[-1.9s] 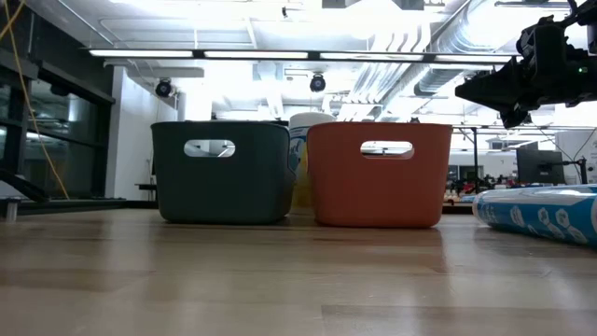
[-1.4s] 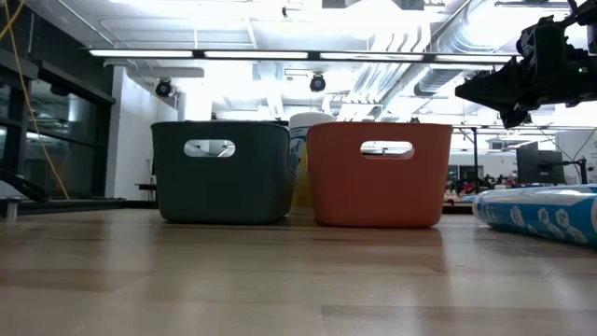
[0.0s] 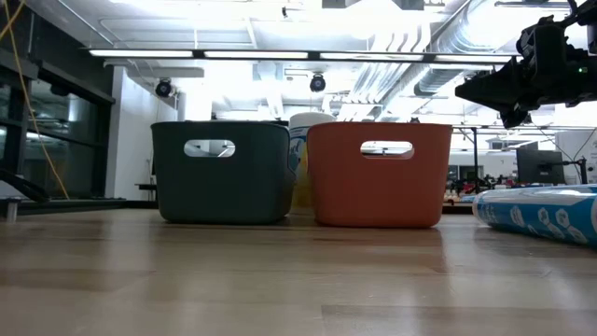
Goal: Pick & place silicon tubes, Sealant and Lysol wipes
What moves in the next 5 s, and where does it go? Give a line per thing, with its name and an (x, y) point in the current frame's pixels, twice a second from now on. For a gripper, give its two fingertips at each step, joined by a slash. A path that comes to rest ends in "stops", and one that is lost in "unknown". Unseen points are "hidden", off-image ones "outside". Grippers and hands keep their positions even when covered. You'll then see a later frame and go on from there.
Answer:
blue and white silicone tube: hidden hidden (23, 177) (94, 121) (166, 65) (266, 54) (319, 68) (347, 88) (338, 112) (345, 116) (338, 128)
robot's left gripper: outside outside outside outside (160, 77)/(193, 45) (285, 75)/(308, 47) (331, 80)/(343, 56) (354, 94)/(363, 71) (336, 118)/(350, 99) (348, 125)/(366, 109) (332, 137)/(353, 124)

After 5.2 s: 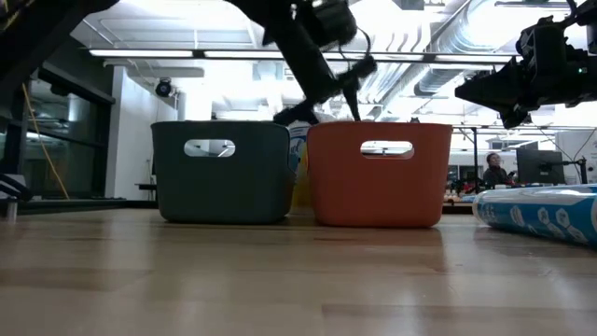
orange plastic bin: (379, 175) (379, 175) (391, 175) (396, 175) stops
robot's left gripper: (337, 144)/(358, 132) (340, 152)/(366, 137) (346, 149)/(371, 133) (351, 118)/(352, 117) (348, 116)/(348, 116) (276, 87)/(276, 87) (209, 80)/(209, 80) (170, 68)/(170, 68) (171, 72)/(171, 72) (179, 63)/(179, 63) (179, 64)/(179, 64)

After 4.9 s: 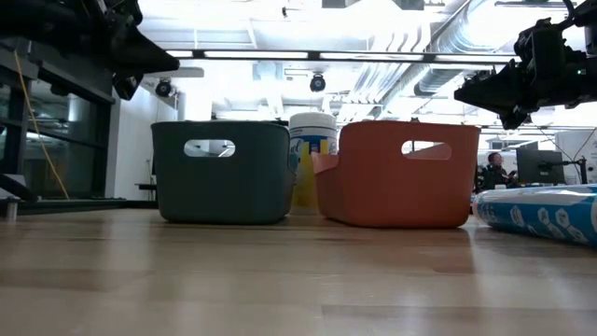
robot's right gripper: (455, 97)/(455, 97) (455, 97)/(455, 97) (455, 97)/(455, 97) (456, 100)/(456, 100) (460, 108)/(460, 108) (485, 102)/(485, 102) (537, 115)/(537, 115) outside outside outside outside

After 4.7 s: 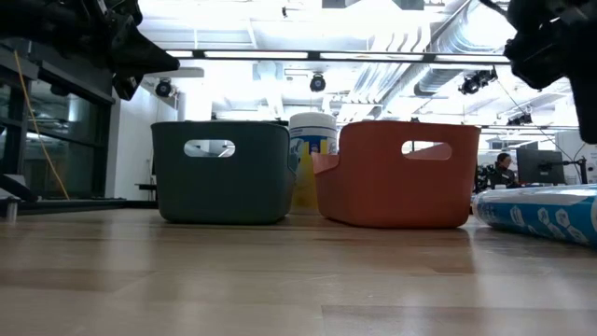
blue and white silicone tube: (552, 214) (552, 214) (552, 214) (545, 214) (540, 213) (542, 213) (544, 213) (542, 213) (537, 213) (543, 212) (541, 208)
orange plastic bin: (396, 175) (396, 175) (396, 175) (394, 172) (404, 162) (400, 168) (397, 173) (392, 175) (378, 175) stops
robot's right gripper: (593, 131)/(593, 131) (587, 153)/(595, 157) (540, 173)/(577, 185) (515, 197)/(552, 203) (535, 208)/(573, 212) (518, 193)/(554, 200) (533, 177)/(568, 184) (552, 201)/(589, 204) outside outside outside

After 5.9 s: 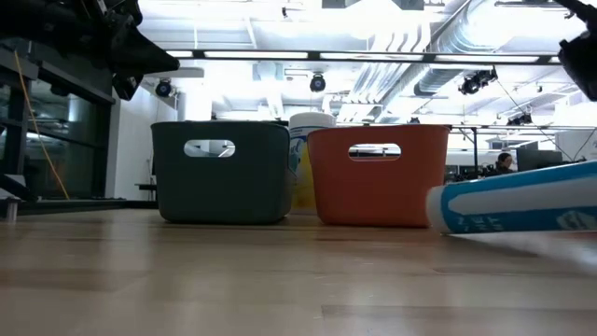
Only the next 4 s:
blue and white silicone tube: (539, 200) (535, 206) (531, 212) (521, 167) (507, 89) (428, 39) (378, 53) (368, 89) (373, 116)
robot's right gripper: outside outside (537, 225)/(552, 234) (557, 250)/(569, 252) (537, 101)/(549, 128) (378, 32)/(396, 48) (350, 60)/(369, 66) (342, 84)/(362, 91) (357, 116)/(377, 123)

